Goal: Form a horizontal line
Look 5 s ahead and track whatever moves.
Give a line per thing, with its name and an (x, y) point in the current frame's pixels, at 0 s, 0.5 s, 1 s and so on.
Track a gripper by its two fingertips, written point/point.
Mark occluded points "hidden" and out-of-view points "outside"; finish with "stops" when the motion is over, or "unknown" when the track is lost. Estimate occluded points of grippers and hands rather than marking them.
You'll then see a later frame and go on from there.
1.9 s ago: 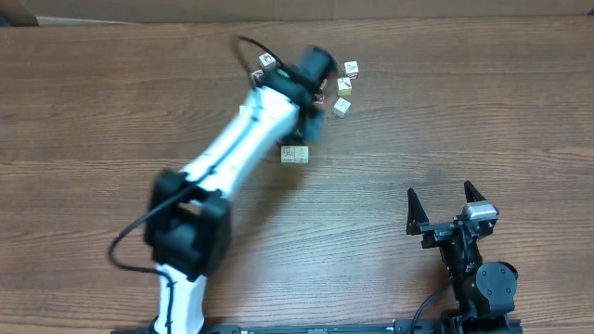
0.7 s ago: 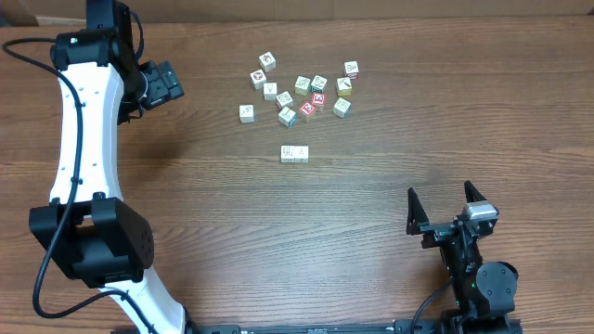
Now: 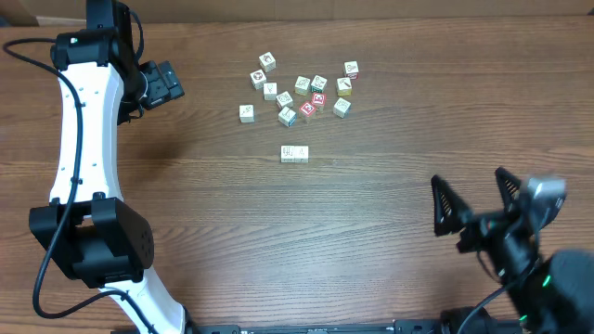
robot's right gripper: (439, 176)/(495, 167) (408, 111)/(458, 113) (330, 129)/(376, 134) (275, 157)/(318, 153) (277, 152)/(318, 149) (285, 157)/(312, 155) (286, 156)/(311, 154) stops

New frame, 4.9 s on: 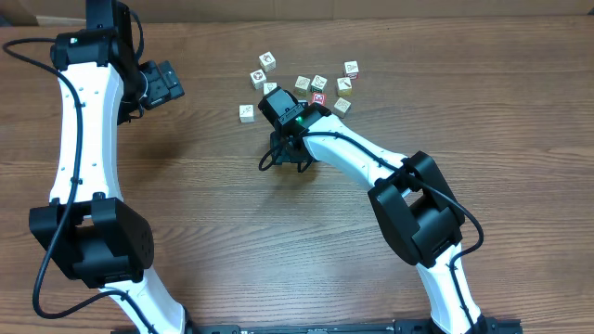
robot's right gripper: (283, 155)/(308, 152) (281, 154)/(308, 151) (278, 151)/(318, 146) (354, 103)/(399, 110) (423, 135)/(424, 135) (411, 151)/(411, 151) (389, 154)/(389, 154) (359, 142)/(372, 144) (339, 85)/(375, 92) (333, 95)/(373, 103) (330, 94)/(367, 101)

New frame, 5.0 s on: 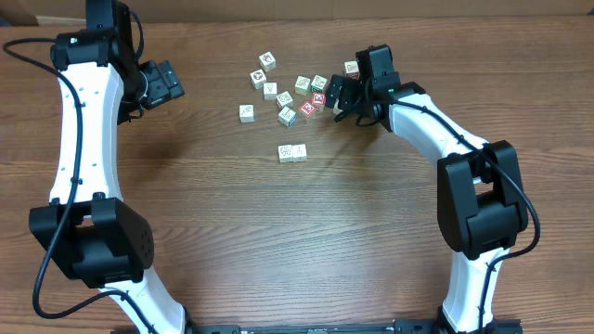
block with yellow face: hidden hidden (344, 89) hidden hidden hidden hidden hidden hidden (337, 77) (337, 77)
robot's right gripper: (330, 94)/(367, 101) (332, 81)/(366, 88) (337, 74)/(368, 81) (338, 85)/(361, 90) (335, 86)/(359, 84) (340, 87)/(357, 85) (343, 86)/(356, 84) (342, 86)/(358, 84) (346, 83)/(354, 82) (359, 76)/(368, 75) (355, 85)/(377, 83)

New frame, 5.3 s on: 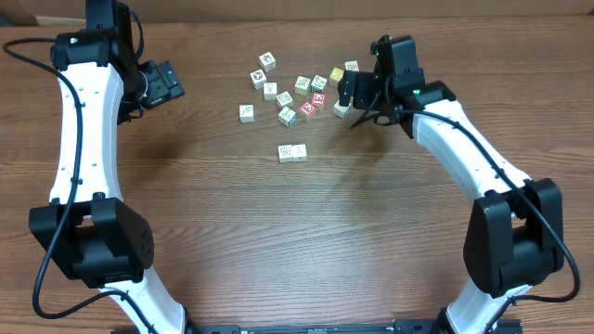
robot's right gripper: (342, 89)/(383, 92) (339, 106)/(372, 113) (329, 110)/(356, 116) (335, 100)/(355, 106) (337, 98)/(357, 105) (342, 105)/(358, 111) (349, 109)/(363, 111) stops

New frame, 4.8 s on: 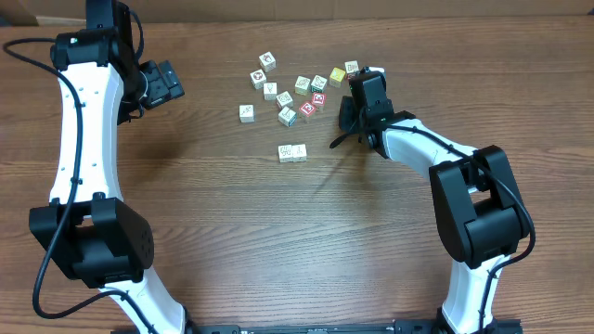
robot's right gripper: (347, 108)/(365, 108) (346, 107)/(365, 108) (346, 110)/(364, 111) (351, 110)/(360, 110) (360, 104)/(370, 104) (360, 135)/(370, 136) (335, 161)/(346, 161) (335, 157)/(348, 158) (350, 163)/(354, 164) (346, 157)/(346, 157) (342, 156)/(342, 156)

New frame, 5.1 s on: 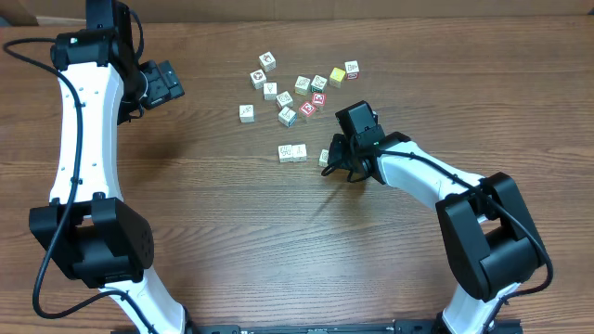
robot's right gripper: (341, 155)/(341, 155) (338, 155)/(339, 155) (334, 161)/(336, 161) (335, 173)/(335, 173) (325, 172)/(325, 172) (325, 168)/(325, 168) stops

